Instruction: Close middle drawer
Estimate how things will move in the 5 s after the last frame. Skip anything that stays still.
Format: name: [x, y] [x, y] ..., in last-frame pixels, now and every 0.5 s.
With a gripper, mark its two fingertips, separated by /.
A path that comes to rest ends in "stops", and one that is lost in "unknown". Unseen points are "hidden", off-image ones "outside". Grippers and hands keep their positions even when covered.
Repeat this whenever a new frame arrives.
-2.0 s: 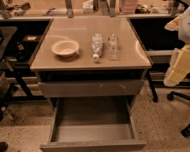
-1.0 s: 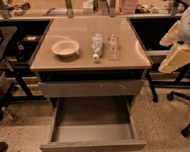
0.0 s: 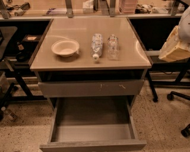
robot gripper: [161, 51]/[160, 57] [160, 70]/[160, 76] [158, 99]/[157, 104] [154, 115]/[153, 121] [152, 123]/[151, 129] [145, 136]/[144, 142] [138, 148]/[137, 151] [134, 151]/[133, 151] [131, 151]/[130, 151] [128, 151]/[128, 151] [125, 151]/[125, 151]

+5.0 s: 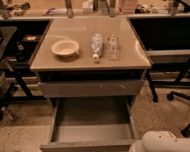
gray wooden drawer: [93, 121] [93, 121] [93, 121] [93, 119] [93, 118] [93, 117] [93, 117] [93, 117] [92, 109] stops
robot gripper: [125, 151]/[125, 151] [124, 151]/[123, 151] [121, 149]/[120, 151] [120, 145]/[118, 149] [118, 143]/[116, 146] [117, 142]/[115, 145] [117, 141]/[115, 145] [118, 140]/[113, 150] [124, 130]/[112, 151] [123, 132]/[112, 151] [120, 137]/[112, 151]

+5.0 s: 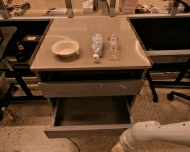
gray wooden drawer: [92, 109] [92, 109] [92, 109] [92, 109] [92, 109] [92, 107] [92, 107] [92, 102] [92, 98] stops
robot gripper: [120, 137]/[112, 151] [116, 137]/[110, 147] [112, 136]/[109, 143] [108, 135]/[106, 138] [104, 131]/[103, 134] [103, 128]/[101, 132] [103, 128]/[101, 132] [106, 122]/[100, 139] [109, 116]/[99, 146] [108, 117]/[99, 144] [105, 123]/[99, 137]

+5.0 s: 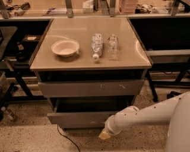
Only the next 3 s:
robot gripper: [105, 123]/[99, 137] [102, 126]/[100, 130] [100, 121]/[99, 124] [99, 117]/[97, 119] [99, 116]/[97, 119] [99, 115]/[97, 120] [99, 114]/[96, 122]

